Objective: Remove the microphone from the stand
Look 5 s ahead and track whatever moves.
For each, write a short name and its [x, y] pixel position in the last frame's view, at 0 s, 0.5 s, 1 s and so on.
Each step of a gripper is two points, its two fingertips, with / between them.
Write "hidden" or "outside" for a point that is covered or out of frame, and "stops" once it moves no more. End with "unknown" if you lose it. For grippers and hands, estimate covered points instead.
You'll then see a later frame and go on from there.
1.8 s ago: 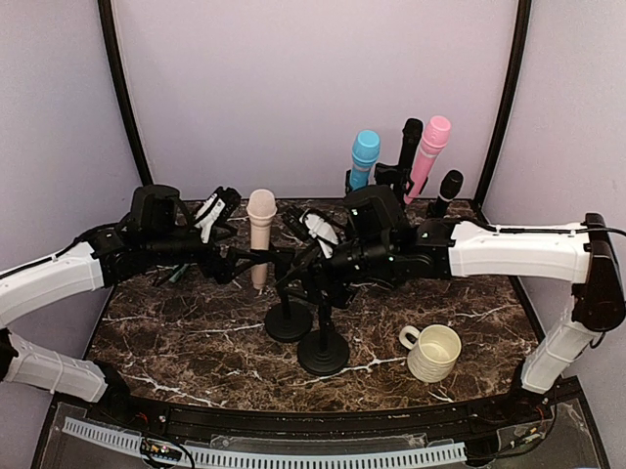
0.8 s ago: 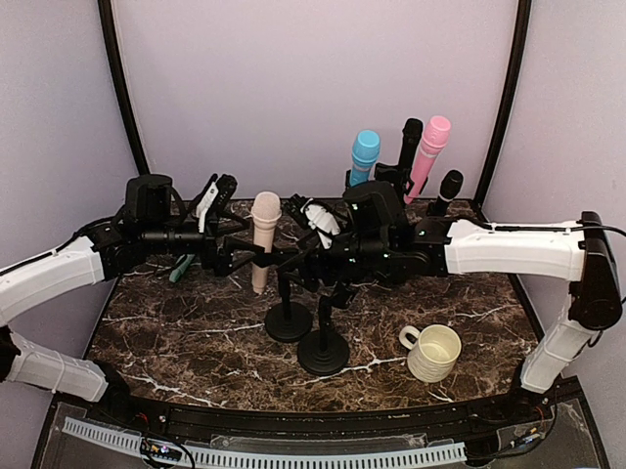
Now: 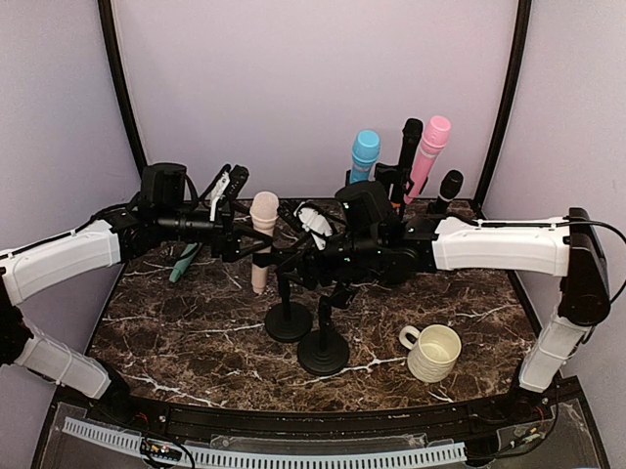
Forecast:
beige microphone: [262, 239] [264, 236] [264, 235] [267, 233] [270, 231] [269, 231] [269, 230] [269, 230] [269, 230] [268, 229] [230, 196]
robot's left gripper: [264, 221]/[270, 241] [265, 224]/[269, 235] [264, 208]/[272, 231] [268, 205]/[275, 224] [269, 206]/[275, 223] [271, 210]/[280, 234] [273, 217]/[280, 231] [273, 220]/[279, 232] [273, 220]/[280, 232] [271, 218]/[278, 230] [230, 185]/[241, 196]
robot's right gripper: [277, 273]/[291, 252] [278, 272]/[290, 252] [274, 267]/[287, 248] [273, 264]/[286, 245] [275, 264]/[289, 246] [272, 275]/[292, 255] [270, 265]/[294, 248] [265, 272]/[296, 254] [266, 270]/[295, 255] [280, 266]/[288, 262] [270, 270]/[298, 257]

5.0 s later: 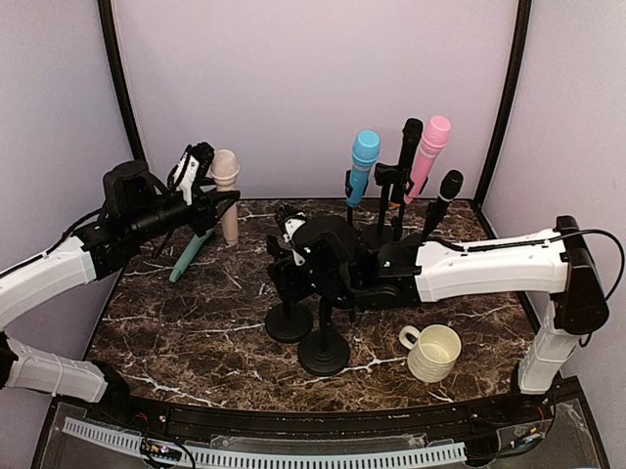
beige microphone: [227, 193] [216, 218] [212, 253] [212, 262] [210, 267] [210, 267] [221, 271] [224, 274] [219, 271] stops
robot's left gripper: [227, 184]/[238, 195] [218, 204]/[228, 211] [215, 243]/[226, 249] [212, 256]/[224, 263] [208, 247]/[223, 255] [205, 218]/[225, 227] [246, 196]/[261, 211] [233, 189]/[247, 208] [220, 187]/[238, 207] stops
robot's right gripper: [269, 271]/[299, 256] [278, 246]/[317, 229] [293, 251]/[332, 234] [295, 252]/[333, 236] [298, 251]/[336, 236] [336, 239]/[375, 228] [382, 243]/[415, 239] [359, 249]/[384, 242] [343, 226]/[364, 221] [342, 225]/[361, 222] [345, 215]/[360, 213]

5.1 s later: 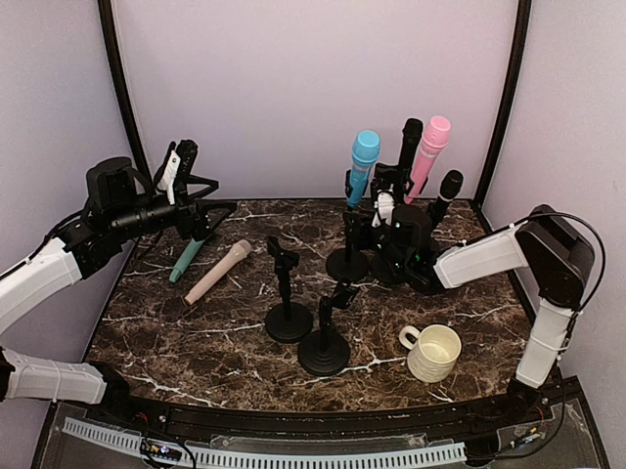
blue microphone: [362, 165] [367, 162] [356, 161] [346, 160] [343, 130] [304, 109] [255, 91] [218, 148] [195, 196] [199, 221] [206, 232]
black microphone stand: [348, 240] [349, 240] [347, 239] [348, 237] [338, 216] [299, 205] [251, 198] [237, 254] [231, 299] [233, 316] [241, 319]
robot's left gripper: [218, 184]/[236, 206] [220, 186]/[237, 208] [221, 188]/[239, 209] [222, 189]/[240, 210] [215, 190]/[236, 210] [196, 182]/[225, 199] [167, 172]/[200, 182] [152, 169]/[187, 180] [149, 179]/[183, 190] [152, 198]/[185, 210] [152, 199]/[185, 212]
robot's right gripper: [345, 214]/[359, 213] [344, 211]/[354, 210] [345, 208]/[349, 206] [345, 207]/[349, 206] [339, 185]/[344, 183] [301, 158]/[306, 156] [243, 162]/[248, 159] [207, 214]/[211, 210] [218, 275]/[222, 272] [216, 288]/[221, 285] [225, 290]/[230, 287]

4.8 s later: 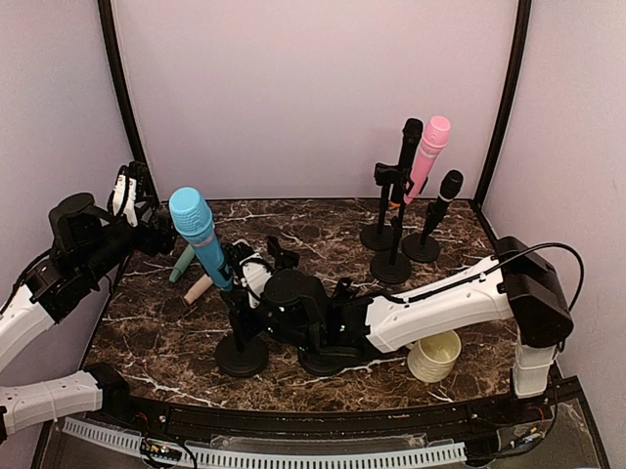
blue microphone: [202, 234] [215, 227] [236, 211] [234, 206] [217, 217] [214, 220] [213, 220] [214, 219] [213, 212] [212, 205] [200, 206]
black microphone stand: [287, 296] [287, 296] [313, 284] [326, 279] stops
black microphone stand: [240, 321] [244, 313] [267, 295] [275, 291] [273, 292] [273, 291] [273, 291] [273, 291] [273, 290] [271, 290] [261, 292]
robot's left gripper: [153, 199]/[186, 211] [152, 199]/[185, 212] [152, 200]/[185, 213] [153, 201]/[186, 215] [159, 201]/[189, 218] [187, 212]/[209, 239] [200, 227]/[215, 254] [209, 207]/[223, 231] [218, 195]/[228, 210] [220, 193]/[228, 204] [206, 189]/[214, 200]
robot's right gripper: [223, 293]/[227, 290] [236, 281]/[241, 279] [261, 264]/[266, 262] [269, 257]/[274, 256] [247, 265]/[278, 255] [263, 259]/[302, 240] [292, 224]/[319, 203] [279, 232]/[306, 211] [275, 249]/[304, 229] [241, 273]/[274, 261] [241, 280]/[275, 276]

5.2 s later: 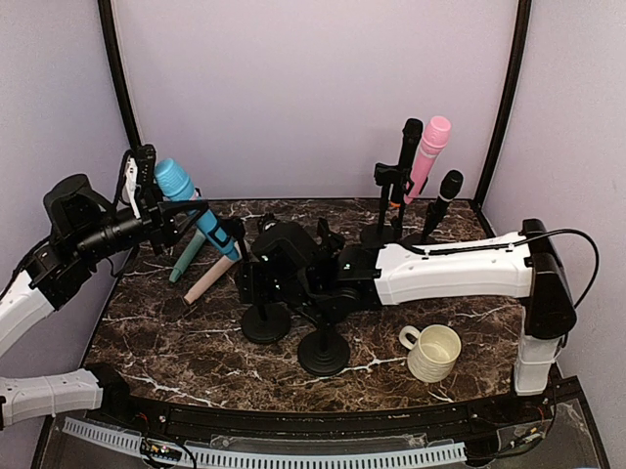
blue microphone: [196, 206] [194, 212] [195, 213] [196, 214] [196, 210] [195, 199] [193, 189] [188, 184] [186, 186] [188, 187] [191, 189]
black microphone stand: [257, 292] [255, 294] [254, 294] [254, 294] [252, 293] [249, 291] [239, 290] [227, 285] [231, 283] [240, 280] [251, 278]
robot's left gripper: [198, 191]/[206, 203] [200, 205]/[205, 219] [206, 205]/[211, 219] [205, 203]/[210, 217] [206, 197]/[212, 211] [204, 181]/[210, 194] [198, 171]/[207, 180] [191, 162]/[202, 169] [190, 168]/[200, 176] [189, 170]/[200, 178] [195, 175]/[204, 185]
robot's right gripper: [236, 279]/[270, 276] [233, 286]/[260, 282] [240, 283]/[257, 277] [244, 268]/[249, 266] [245, 263]/[248, 260] [245, 249]/[246, 247] [239, 245]/[254, 233] [227, 258]/[255, 249] [218, 260]/[236, 254] [224, 255]/[228, 253] [239, 255]/[240, 253]

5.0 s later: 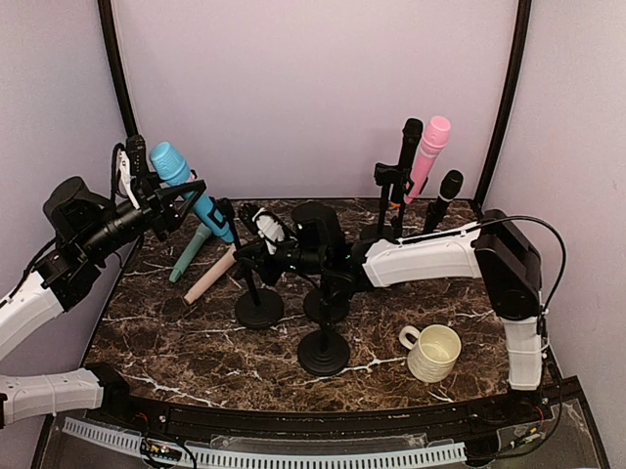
blue microphone: [191, 189] [195, 198] [199, 203] [199, 202] stops
robot's left gripper: [195, 174]/[203, 184] [201, 184]/[208, 197] [204, 186]/[213, 200] [203, 185]/[213, 199] [202, 185]/[212, 198] [202, 186]/[212, 199] [203, 186]/[212, 199] [203, 186]/[212, 199] [203, 186]/[213, 199] stops
robot's right gripper: [238, 254]/[240, 252] [240, 263]/[247, 253] [248, 233]/[267, 211] [241, 246]/[267, 232] [228, 278]/[258, 278] [235, 274]/[259, 277] [240, 276]/[258, 279] [242, 282]/[252, 284] [246, 280]/[251, 281] [255, 281]/[259, 279] [257, 281]/[261, 278]

